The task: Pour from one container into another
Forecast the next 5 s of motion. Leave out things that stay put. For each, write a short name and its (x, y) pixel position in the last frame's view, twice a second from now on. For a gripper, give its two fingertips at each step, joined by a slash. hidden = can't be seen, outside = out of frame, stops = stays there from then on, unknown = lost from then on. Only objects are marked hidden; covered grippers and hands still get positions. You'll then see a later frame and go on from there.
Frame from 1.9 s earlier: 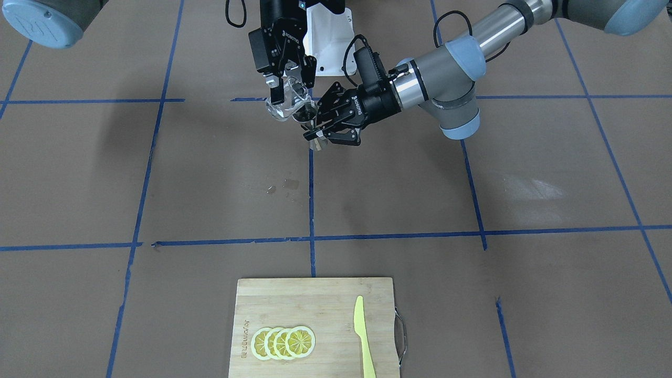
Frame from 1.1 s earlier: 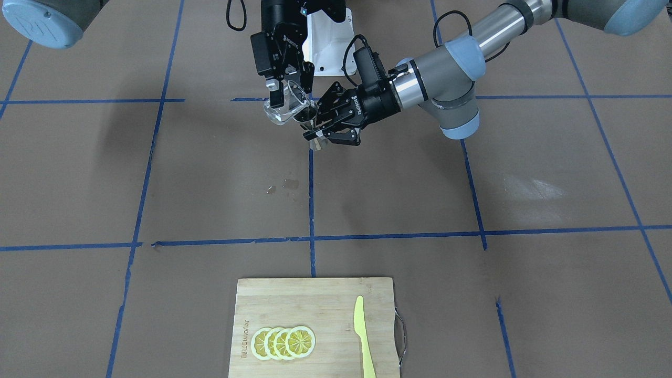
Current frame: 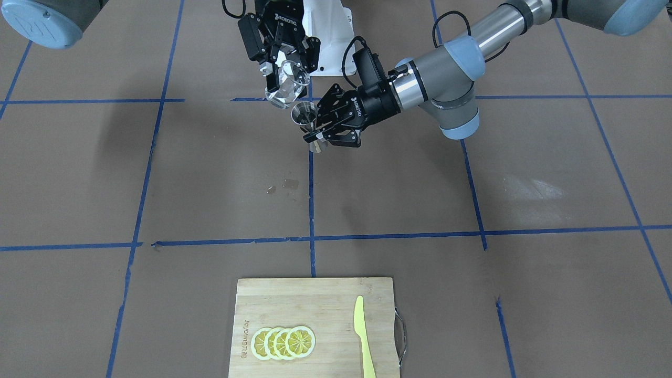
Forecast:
small clear glass cup: (286, 86) (284, 84) (244, 104) (203, 127) (172, 149) (140, 171) (129, 176) (127, 175) (125, 173) (128, 172) (131, 170)
robot's right gripper: (302, 95)/(278, 89) (303, 91)/(275, 91) (266, 106)/(236, 109) (222, 134)/(192, 135) (188, 160)/(162, 161) (154, 183)/(130, 184) (141, 186)/(118, 187) (136, 181)/(114, 182) (137, 181)/(115, 181) (140, 179)/(119, 179) (143, 178)/(122, 178)

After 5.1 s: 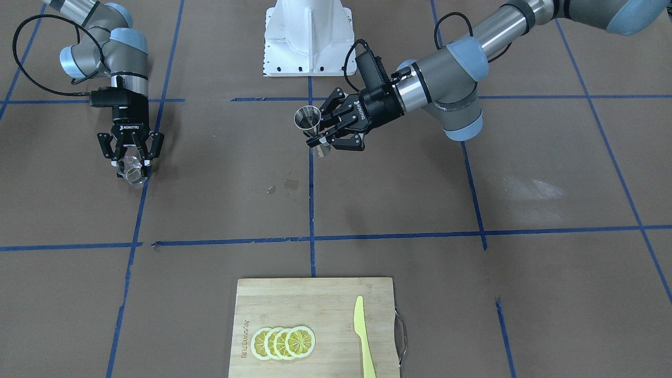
steel jigger: (313, 129) (313, 130) (313, 131) (313, 131) (314, 132) (314, 132) (314, 132) (317, 133) (353, 130) (399, 125) (445, 121)
robot's left gripper: (309, 144)/(306, 136) (309, 144)/(306, 136) (309, 145)/(306, 137) (309, 146)/(307, 138) (310, 147)/(307, 138) (311, 147)/(308, 139) (311, 147)/(308, 138) (314, 149)/(311, 140) (324, 150)/(320, 141) (367, 142)/(363, 134) (430, 140)/(423, 132)
robot's right gripper: (144, 177)/(123, 178) (144, 177)/(123, 178) (146, 178)/(120, 179) (152, 173)/(114, 174) (157, 159)/(115, 161) (133, 179)/(85, 181) (39, 207)/outside outside outside outside outside

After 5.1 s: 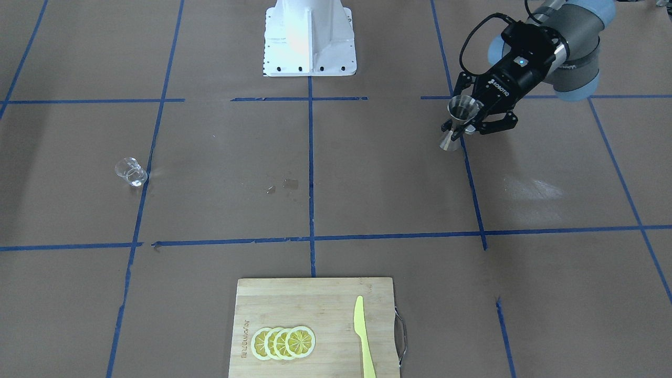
steel jigger: (458, 120) (525, 136) (535, 142) (539, 147) (546, 153) (543, 157) (529, 158) (516, 157) (515, 155) (517, 154) (512, 151)
robot's left gripper: (450, 139)/(442, 132) (517, 156)/(507, 150) (550, 161)/(539, 158) (541, 164)/(530, 164) (546, 171)/(536, 171) (555, 174)/(545, 173) (532, 174)/(523, 174) (515, 173)/(506, 173) (521, 168)/(512, 168) (517, 168)/(508, 168) (504, 165)/(496, 165)

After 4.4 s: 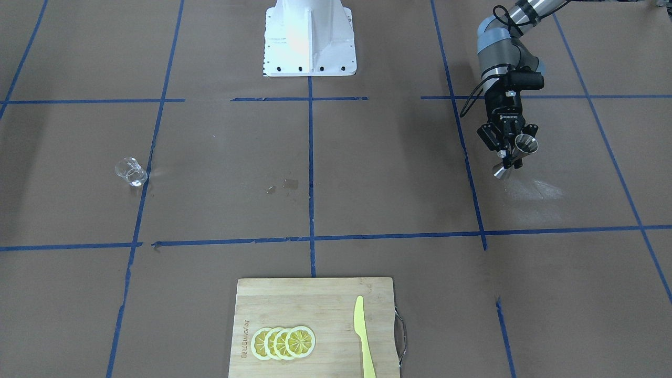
steel jigger: (518, 154) (512, 152) (507, 149) (507, 149) (507, 151) (501, 149) (494, 147) (489, 146) stops
robot's left gripper: (518, 168)/(510, 168) (506, 166)/(497, 166) (505, 163)/(497, 162) (512, 165)/(504, 165) (511, 166)/(503, 166) (498, 162)/(490, 162) (492, 160)/(484, 159) (490, 159)/(482, 158) stops

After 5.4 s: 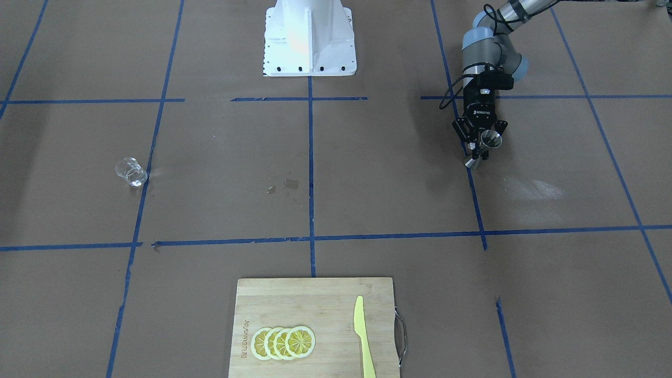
robot's left gripper: (484, 160)/(477, 160) (487, 160)/(475, 159) (491, 159)/(470, 157) (498, 152)/(464, 149) (512, 140)/(476, 136) (523, 129)/(485, 123) (514, 142)/(473, 132) (540, 173)/(494, 160) (645, 216)/(590, 198) outside outside

